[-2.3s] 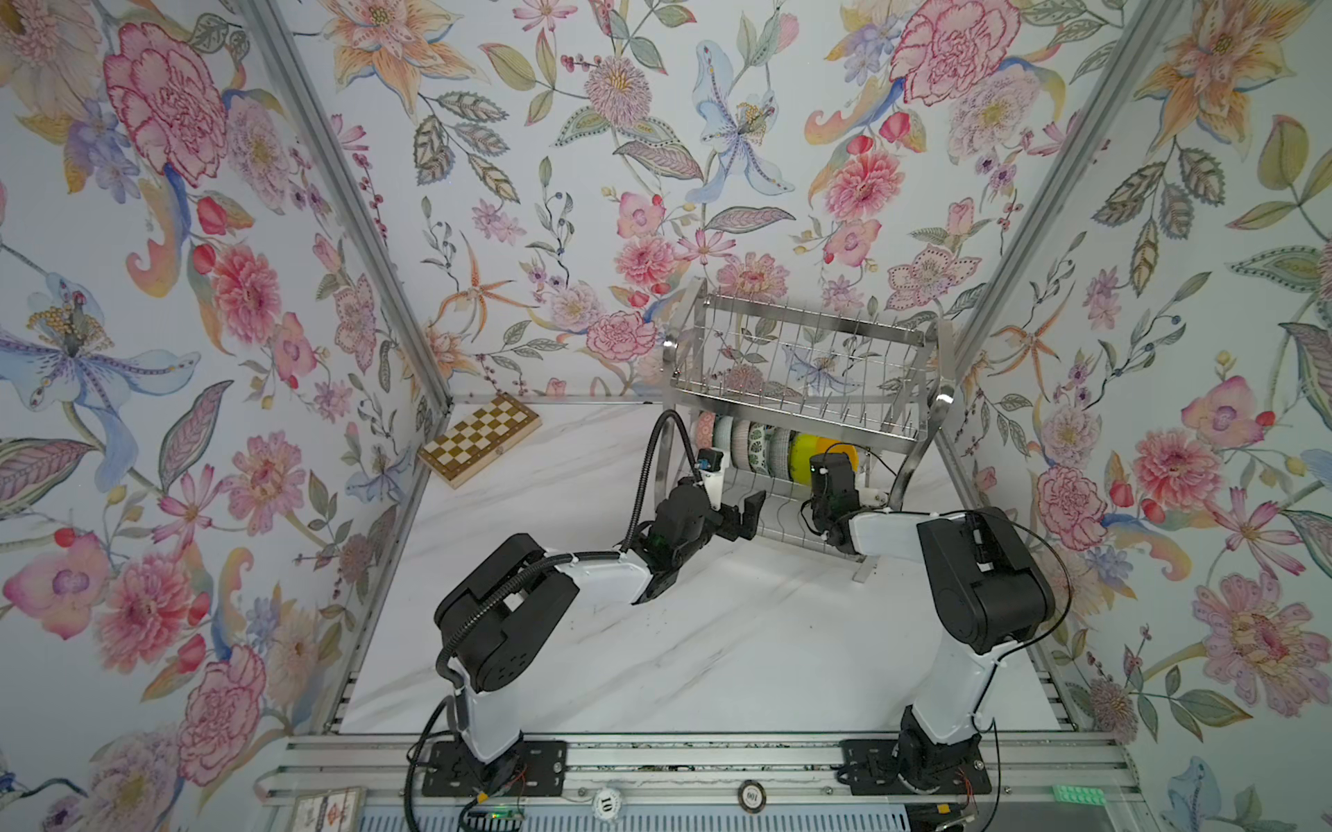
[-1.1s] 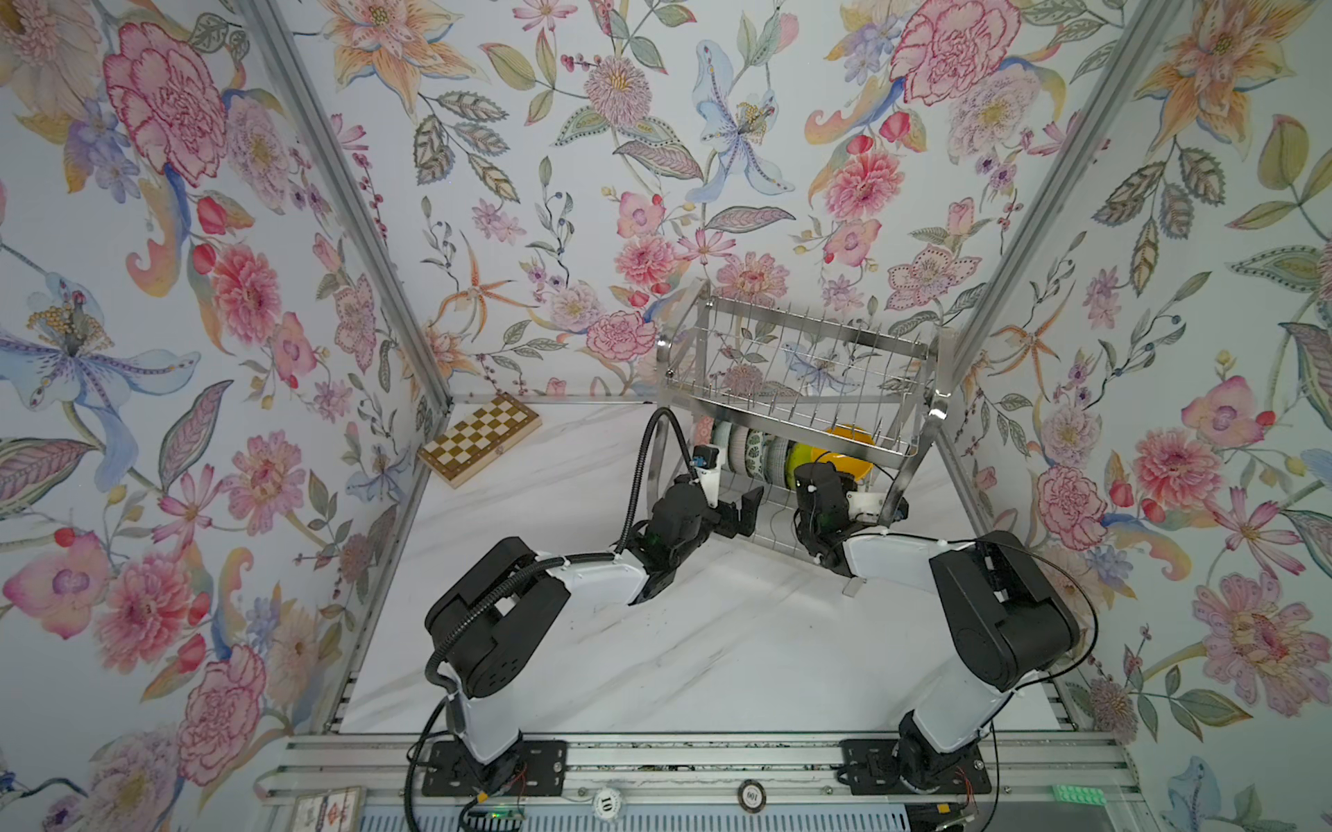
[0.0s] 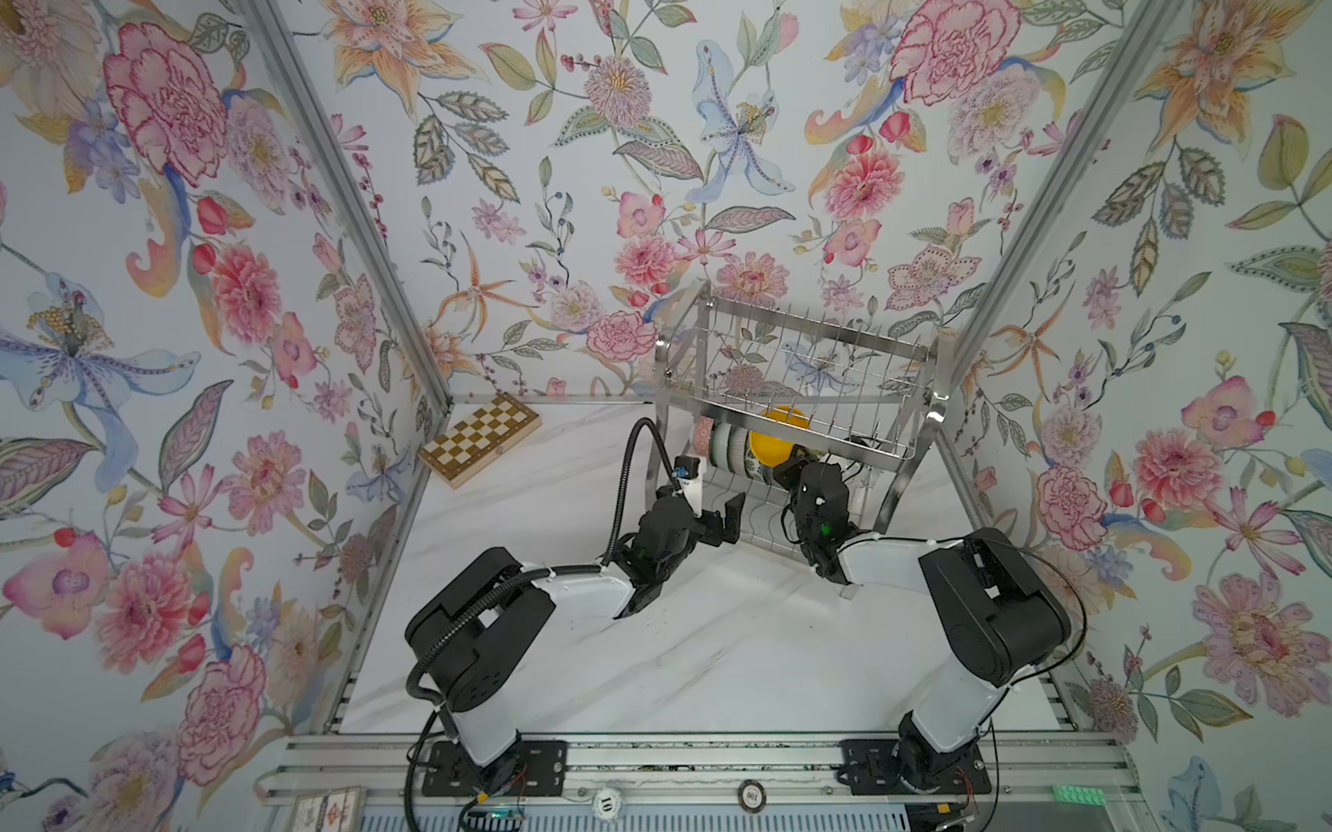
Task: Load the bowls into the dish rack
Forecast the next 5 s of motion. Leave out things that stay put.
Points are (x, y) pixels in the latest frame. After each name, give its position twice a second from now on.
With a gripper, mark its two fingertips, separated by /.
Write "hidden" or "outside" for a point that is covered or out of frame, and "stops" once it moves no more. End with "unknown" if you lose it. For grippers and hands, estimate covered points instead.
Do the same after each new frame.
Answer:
orange-yellow bowl: (780, 437) (743, 458) (729, 475) (716, 485) (703, 481) (702, 479) (710, 483) (712, 486) (722, 494) (755, 511) (819, 544)
robot's left gripper: (694, 484)/(743, 496) (676, 493)/(721, 498) (677, 488)/(712, 488) (689, 485)/(697, 485) (678, 478)/(685, 478) (683, 479)/(690, 479) (681, 481)/(688, 481) (684, 484)/(692, 484) (675, 493)/(712, 496) (682, 499)/(738, 513) (724, 511)/(775, 539)
robot's right gripper: (797, 445)/(799, 447) (764, 457)/(766, 458) (748, 476)/(751, 476) (733, 484)/(736, 484) (729, 477)/(758, 484) (751, 466)/(766, 497) (735, 463)/(735, 491) (722, 465)/(721, 474) (724, 465)/(724, 468) (759, 486)/(759, 489) (810, 512)/(811, 515)

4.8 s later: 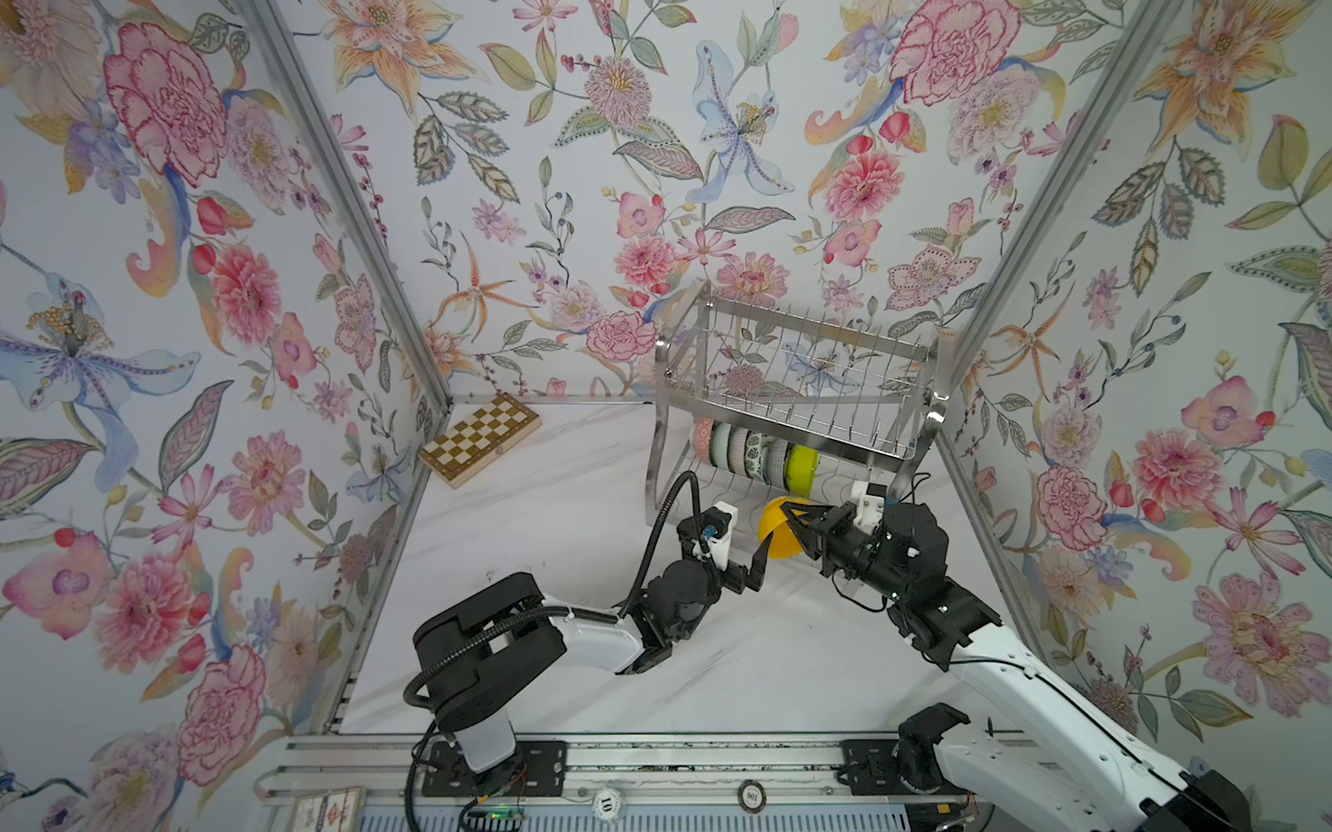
orange-yellow bowl: (785, 526) (889, 580) (928, 573) (945, 540) (928, 470) (884, 454) (857, 457) (841, 454) (828, 449) (818, 445) (808, 442)
lime green bowl: (801, 466) (812, 460) (812, 460) (812, 460) (812, 460) (812, 459) (812, 458) (806, 454) (799, 449) (793, 445) (781, 440)
grey-green bowl: (778, 462) (789, 456) (789, 456) (789, 456) (789, 456) (789, 455) (789, 454) (784, 450) (777, 446) (772, 443) (760, 438)
robot's left gripper: (713, 507)/(766, 531) (672, 484)/(728, 492) (682, 477)/(737, 486) (718, 473)/(772, 489) (730, 476)/(782, 497) (736, 482)/(783, 515) (730, 486)/(769, 527) stops
robot's right gripper: (787, 506)/(787, 509) (877, 551)/(878, 553) (913, 554)/(914, 557) (946, 513)/(947, 516) (919, 449)/(920, 451) (869, 434)/(870, 435) (849, 440)/(850, 441) (841, 436)/(841, 437) (827, 440)/(827, 442) (816, 436)/(816, 437) (809, 436)/(809, 437)

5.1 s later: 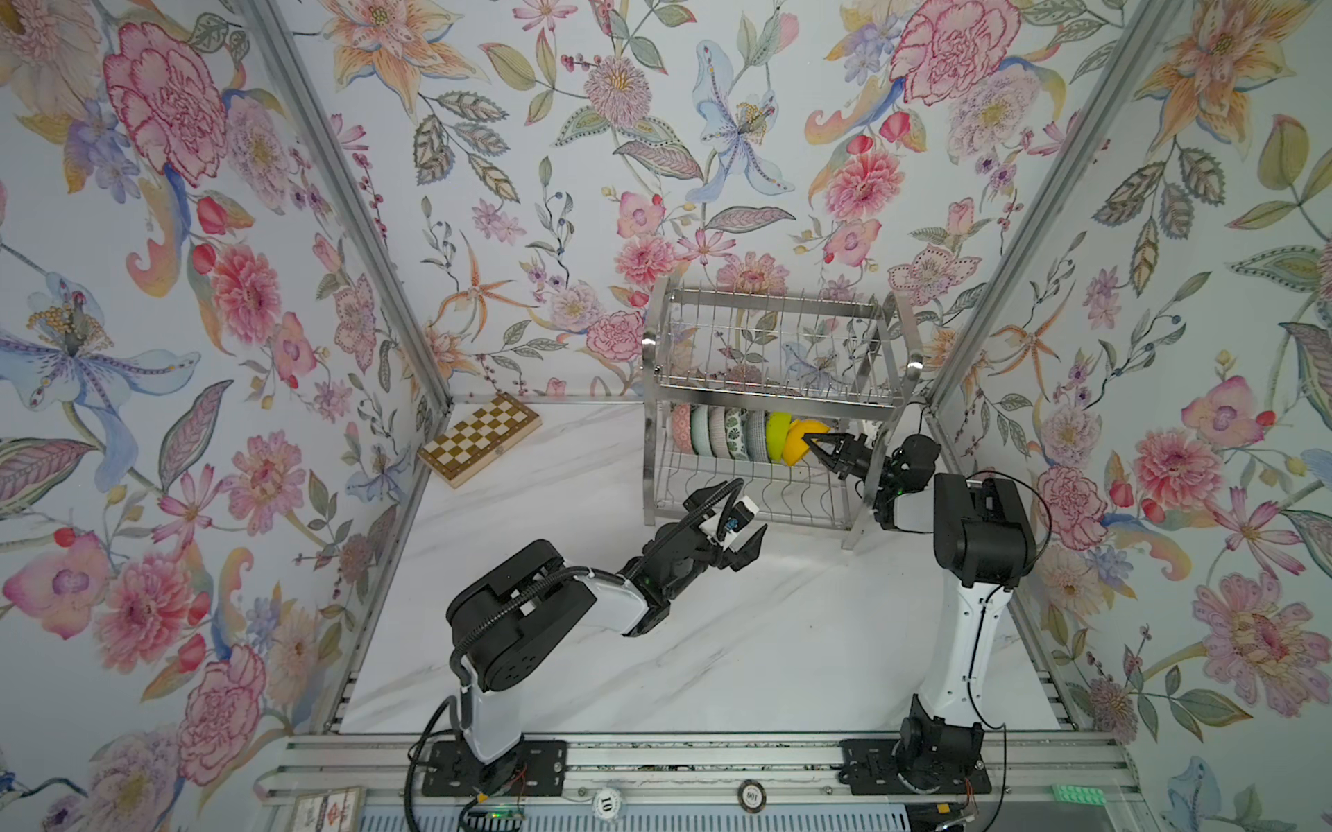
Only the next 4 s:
robot's left gripper: (725, 484)/(763, 525) (719, 485)/(757, 526) (718, 485)/(756, 525) (716, 483)/(755, 523) (654, 468)/(705, 493) (434, 491)/(488, 471) (449, 534)/(502, 515) (467, 520)/(520, 508) (469, 517)/(522, 505)
robot's right gripper: (803, 438)/(803, 439) (790, 439)/(790, 442) (799, 437)/(799, 443) (809, 432)/(810, 446) (885, 428)/(896, 455) (897, 489)/(941, 515) (889, 515)/(940, 534) stops

